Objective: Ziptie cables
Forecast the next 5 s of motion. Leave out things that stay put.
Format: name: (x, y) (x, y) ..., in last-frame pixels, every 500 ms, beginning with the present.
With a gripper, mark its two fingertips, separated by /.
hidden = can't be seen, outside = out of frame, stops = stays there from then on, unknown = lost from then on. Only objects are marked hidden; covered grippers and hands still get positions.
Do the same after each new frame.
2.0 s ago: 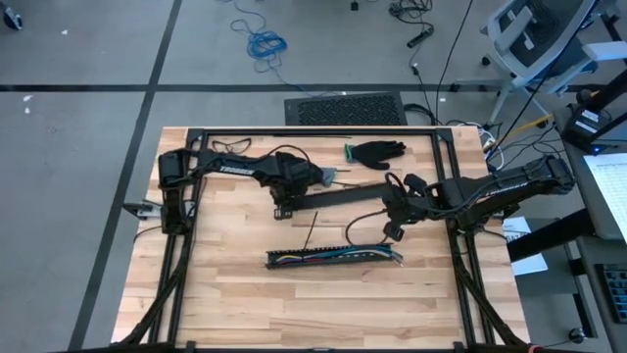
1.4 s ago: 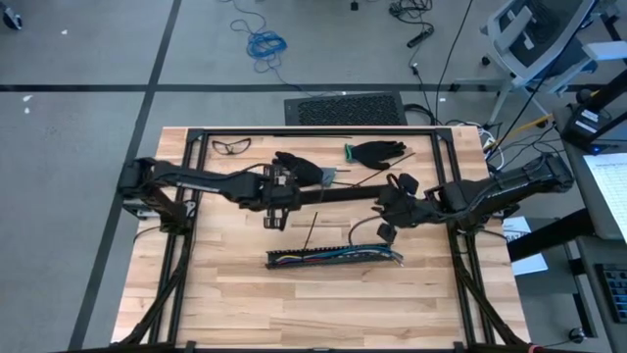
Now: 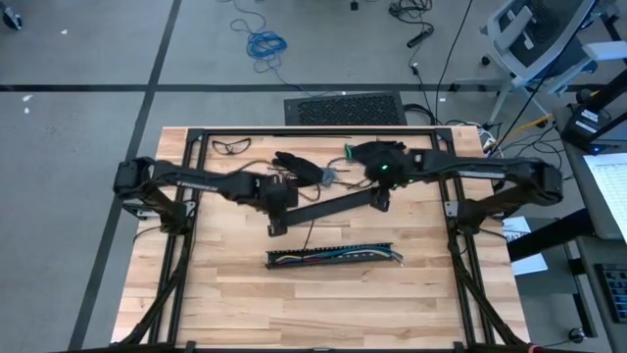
long black cable duct cover: (333, 206) (333, 206) (333, 206) (330, 206) (327, 207) (326, 203) (328, 197) (329, 191) (335, 192) (340, 198) (343, 209)
robot's left gripper: (285, 209)/(285, 209) (285, 203)/(287, 208) (282, 206)/(286, 215) (281, 210)/(281, 210) (273, 208)/(273, 208) (274, 207)/(274, 207) (275, 205)/(275, 205) (280, 194)/(280, 194) (269, 167)/(269, 167) (269, 175)/(270, 177) (270, 182)/(272, 185)
robot's right gripper: (366, 192)/(369, 181) (380, 182)/(384, 171) (382, 185)/(386, 174) (381, 182)/(385, 172) (381, 187)/(385, 177) (369, 203)/(371, 193) (362, 201)/(363, 193) (365, 203)/(365, 202) (394, 191)/(394, 190) (389, 201)/(389, 200) (394, 213)/(393, 209)

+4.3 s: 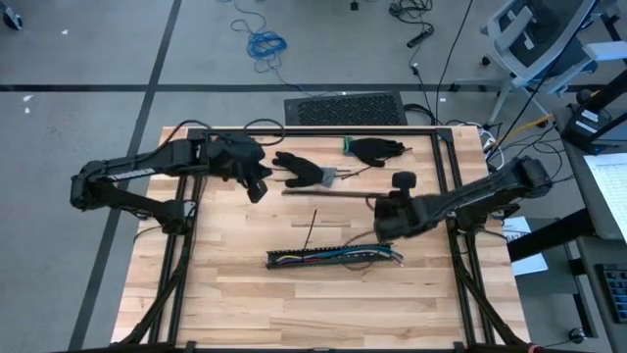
long black cable duct cover: (339, 194) (342, 205) (345, 216) (348, 227) (348, 226) (349, 226) (348, 222) (346, 216) (344, 210) (344, 205) (345, 203)
robot's left gripper: (272, 171)/(272, 171) (269, 181)/(271, 184) (273, 180)/(275, 183) (273, 184)/(275, 186) (285, 219)/(287, 222) (299, 229)/(300, 231) (292, 230)/(292, 230) (291, 209)/(291, 209) (288, 205)/(288, 205) stops
robot's right gripper: (391, 193)/(391, 192) (390, 206)/(390, 205) (394, 215)/(393, 207) (387, 211)/(387, 204) (388, 192)/(389, 186) (390, 186)/(391, 180) (393, 180)/(395, 174) (388, 189)/(390, 183) (382, 213)/(383, 208) (374, 210)/(374, 204) (379, 200)/(380, 193)

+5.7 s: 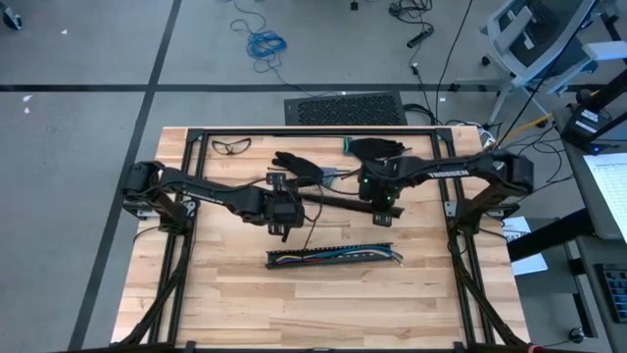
long black cable duct cover: (347, 204) (351, 176) (351, 190) (355, 197) (346, 200) (341, 199) (337, 202) (341, 196) (346, 189) (343, 190) (329, 194)
robot's left gripper: (287, 196)/(287, 196) (292, 186)/(292, 186) (297, 181)/(297, 181) (292, 194)/(295, 194) (289, 204)/(294, 208) (280, 207)/(284, 212) (279, 217)/(283, 219) (276, 211)/(279, 215) (286, 167)/(293, 176) (248, 173)/(253, 187) (267, 176)/(271, 192)
robot's right gripper: (374, 210)/(374, 210) (383, 177)/(383, 177) (390, 189)/(390, 189) (386, 186)/(386, 186) (378, 185)/(378, 185) (372, 183)/(372, 183) (366, 182)/(366, 182) (372, 180)/(372, 180) (384, 181)/(384, 181) (383, 184)/(383, 184) (369, 199)/(369, 199)

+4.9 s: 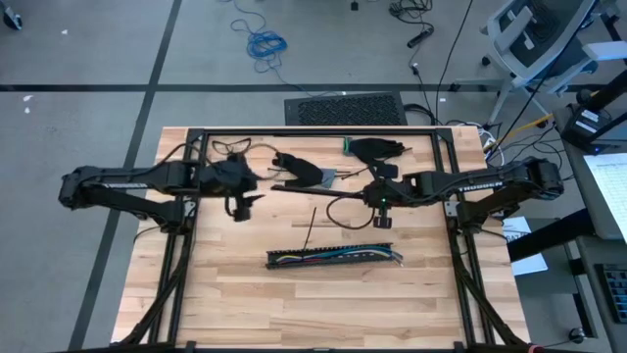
long black cable duct cover: (330, 193) (327, 198) (325, 198) (325, 200) (325, 200) (326, 202) (327, 209) (328, 216) (332, 218) (340, 211) (345, 214)
robot's left gripper: (261, 180)/(262, 196) (274, 195)/(275, 210) (280, 187)/(282, 203) (282, 189)/(283, 202) (285, 196)/(285, 196) (284, 196)/(284, 196) (273, 188)/(273, 188) (279, 220)/(279, 220) (286, 220)/(286, 220) (295, 208)/(295, 208) (302, 211)/(302, 211)
robot's right gripper: (369, 196)/(369, 196) (368, 201)/(368, 201) (365, 203)/(365, 203) (365, 203)/(365, 203) (365, 203)/(365, 203) (362, 209)/(363, 200) (349, 204)/(351, 189) (350, 217)/(353, 205) (314, 213)/(316, 200) (308, 217)/(307, 201) (309, 215)/(307, 201)

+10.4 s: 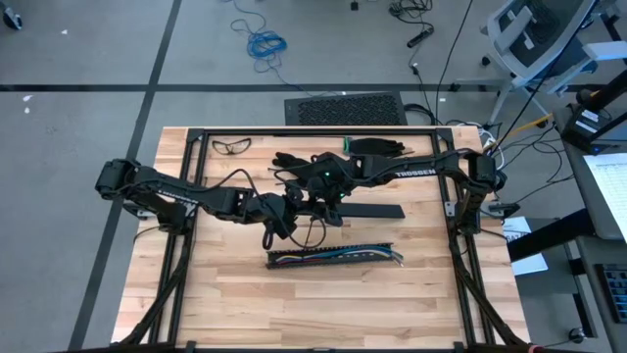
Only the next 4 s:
long black cable duct cover: (347, 210) (346, 209) (347, 208) (358, 208) (368, 210) (370, 209) (368, 207) (373, 210) (385, 221)
robot's left gripper: (306, 204)/(305, 205) (303, 202)/(300, 205) (303, 201)/(294, 206) (300, 202)/(290, 207) (303, 206)/(294, 211) (307, 215)/(297, 221) (298, 214)/(297, 229) (290, 238)/(291, 252) (272, 243)/(276, 256)
robot's right gripper: (310, 218)/(308, 205) (309, 217)/(308, 204) (309, 214)/(308, 201) (319, 216)/(317, 203) (332, 225)/(329, 213) (332, 225)/(329, 213) (332, 224)/(329, 213) (336, 222)/(331, 209) (349, 245)/(344, 231)

